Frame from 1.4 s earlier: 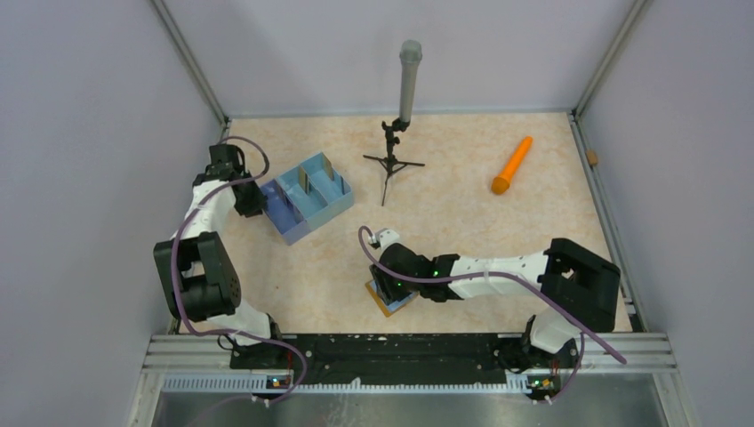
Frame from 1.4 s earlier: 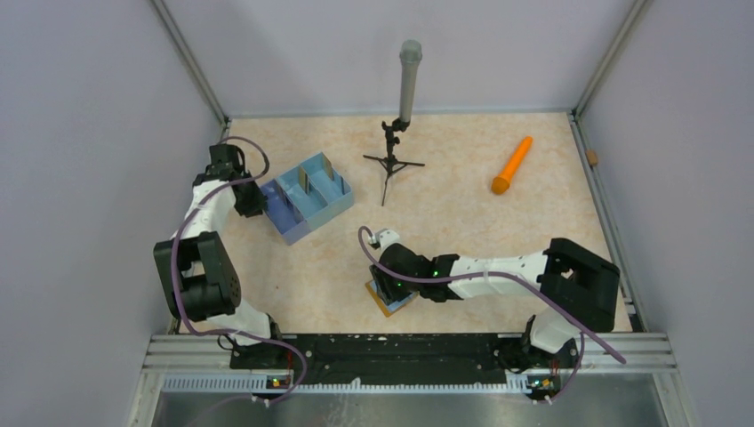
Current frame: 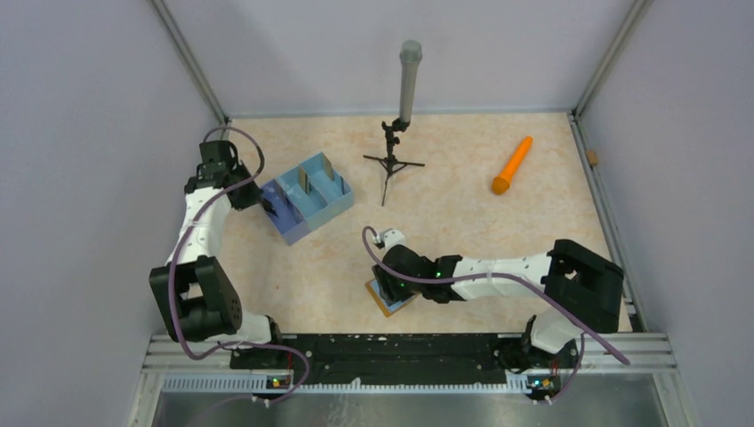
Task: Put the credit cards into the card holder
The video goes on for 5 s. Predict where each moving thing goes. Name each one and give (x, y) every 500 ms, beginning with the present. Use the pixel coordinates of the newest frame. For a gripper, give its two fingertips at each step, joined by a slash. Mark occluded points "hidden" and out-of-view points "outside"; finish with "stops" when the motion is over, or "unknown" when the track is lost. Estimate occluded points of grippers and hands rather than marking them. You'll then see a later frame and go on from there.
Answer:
black credit card: (267, 205) (293, 202) (318, 199) (343, 199) (363, 215) (383, 232) (400, 246) (407, 251) (420, 261) (430, 251) (427, 261)
tan card holder with blue sleeves: (392, 293) (396, 288) (400, 283) (403, 279) (406, 279) (408, 278) (410, 277) stops
robot's left gripper: (259, 199)/(259, 199) (254, 186)/(254, 186) (303, 168)/(303, 168) (334, 194)/(334, 194) (352, 203)/(352, 203) (375, 218)/(375, 218) (397, 234)/(397, 234) (395, 226)/(405, 230) (372, 229)/(393, 228) (378, 259)/(400, 254) (381, 264)/(388, 262)
robot's right gripper: (382, 292)/(396, 284) (395, 284)/(411, 276) (401, 279)/(419, 271) (396, 282)/(415, 273) (407, 271)/(427, 262) (417, 244)/(437, 234) (409, 245)/(418, 233) (414, 240)/(414, 240) (422, 258)/(423, 258) (434, 246)/(434, 245) (431, 255)/(431, 255)

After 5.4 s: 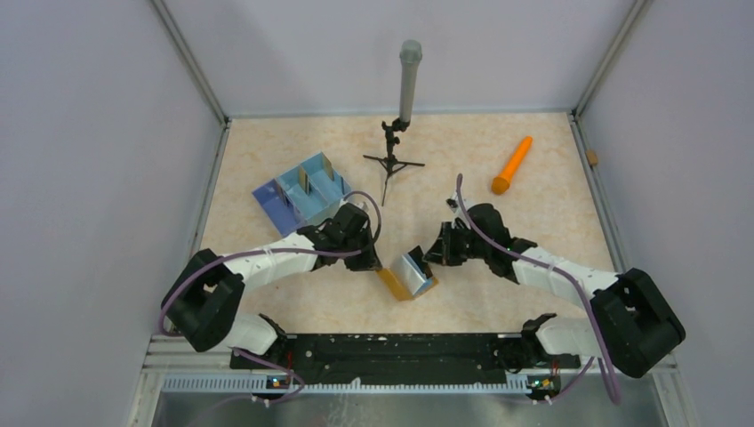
black credit card: (419, 262) (414, 270) (411, 271) (403, 276) (398, 281) (398, 280) (401, 284) stops
tan card holder with blue sleeves: (409, 277) (406, 279) (406, 280) (406, 281) (404, 284) (398, 286) stops
robot's left gripper: (378, 267)/(381, 266) (373, 256)/(382, 255) (365, 254)/(385, 248) (365, 274)/(384, 267) (372, 281)/(385, 275) (377, 282)/(380, 280) (374, 287)/(374, 287) stops
robot's right gripper: (423, 258)/(423, 258) (414, 269)/(414, 269) (414, 267)/(414, 267) (406, 269)/(406, 269) (403, 275)/(403, 275) (401, 275)/(401, 275) (409, 277)/(409, 277) stops

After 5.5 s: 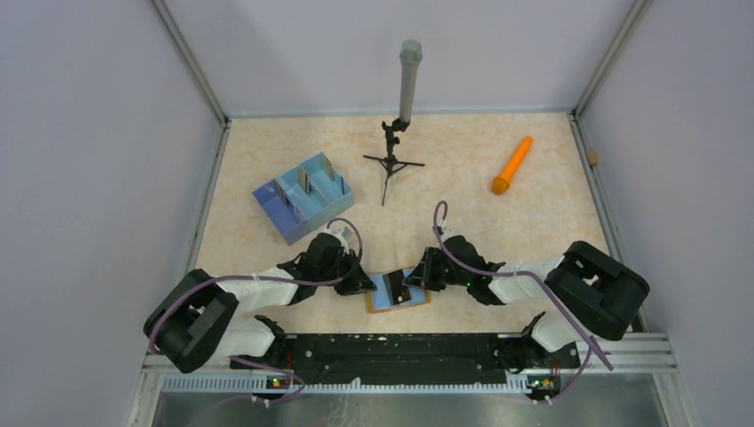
black credit card: (397, 287) (390, 290) (383, 292) (377, 294) (374, 294) stops
robot's left gripper: (375, 288)/(376, 287) (374, 288)/(380, 285) (374, 288)/(380, 286) (375, 289)/(380, 286) (367, 287)/(378, 282) (346, 272)/(373, 266) (307, 231)/(337, 222) (266, 197)/(282, 188) (271, 188)/(282, 181) (274, 188)/(280, 185) (275, 188)/(277, 187)
robot's right gripper: (404, 282)/(404, 282) (396, 283)/(397, 283) (390, 287)/(394, 288) (383, 290)/(387, 290) (384, 287)/(388, 287) (392, 269)/(406, 267) (398, 273)/(420, 270) (411, 258)/(431, 257) stops

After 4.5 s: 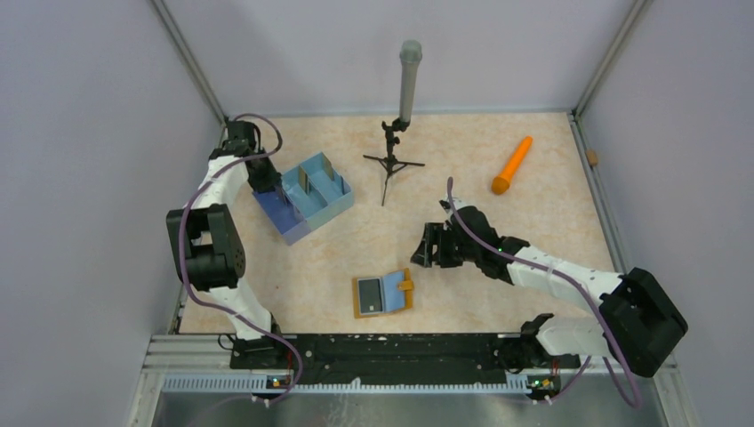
gold credit card: (283, 196) (283, 196) (283, 191) (300, 184) (386, 245) (394, 269) (397, 258) (401, 242) (398, 244) (391, 250) (374, 269)
robot's left gripper: (274, 188)/(280, 185) (275, 188)/(277, 187) (273, 193)/(273, 193) (298, 174)/(298, 174) (377, 246)/(377, 246) (385, 259)/(385, 259) (389, 248)/(395, 257) (397, 234)/(398, 236) (398, 238)/(398, 238) (385, 251)/(385, 251) (370, 268)/(370, 268)
robot's right gripper: (412, 258)/(430, 257) (413, 259)/(430, 258) (414, 261)/(431, 260) (418, 249)/(437, 243) (411, 262)/(418, 247) (405, 272)/(404, 268) (401, 264)/(401, 264) (406, 243)/(406, 243) (404, 243)/(404, 243) (402, 263)/(416, 261) (397, 291)/(420, 290)

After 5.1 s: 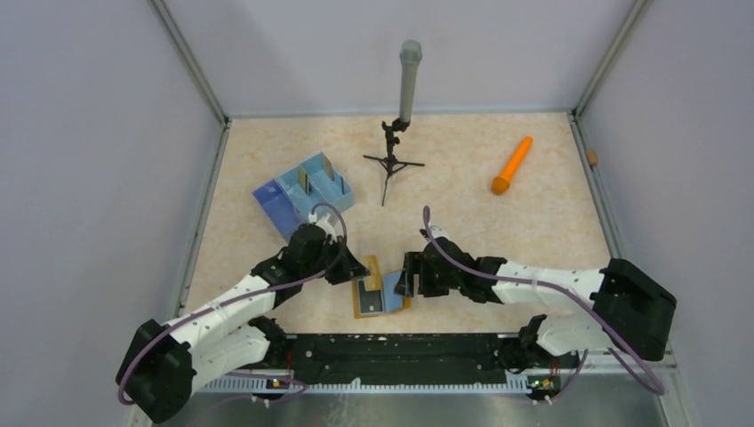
gold credit card: (370, 274) (373, 287) (377, 292) stops
robot's left gripper: (368, 272)/(368, 272) (372, 285)/(372, 285) (376, 290)/(376, 290) stops
robot's right gripper: (396, 290)/(417, 288) (408, 291)/(416, 291) stops

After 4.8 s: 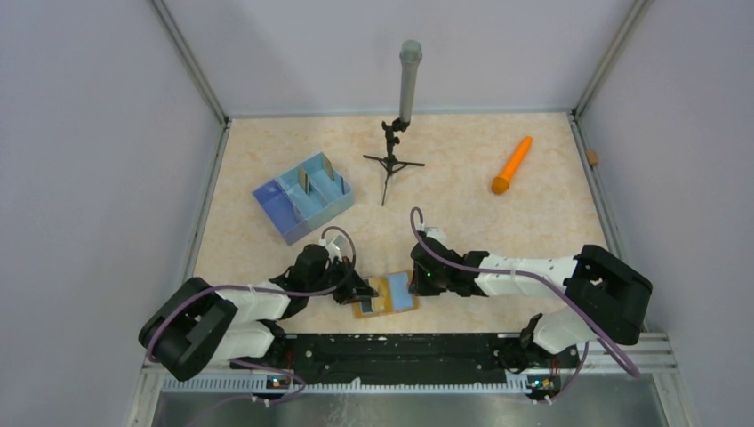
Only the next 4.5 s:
robot's left gripper: (377, 293)/(377, 293) (376, 290)/(376, 290) (376, 289)/(376, 289) (375, 289)/(375, 289) (374, 289)/(374, 289) (375, 289)/(375, 289) (376, 289)/(376, 289) (385, 288)/(385, 288) (381, 283)/(388, 281) (377, 283)/(389, 281)

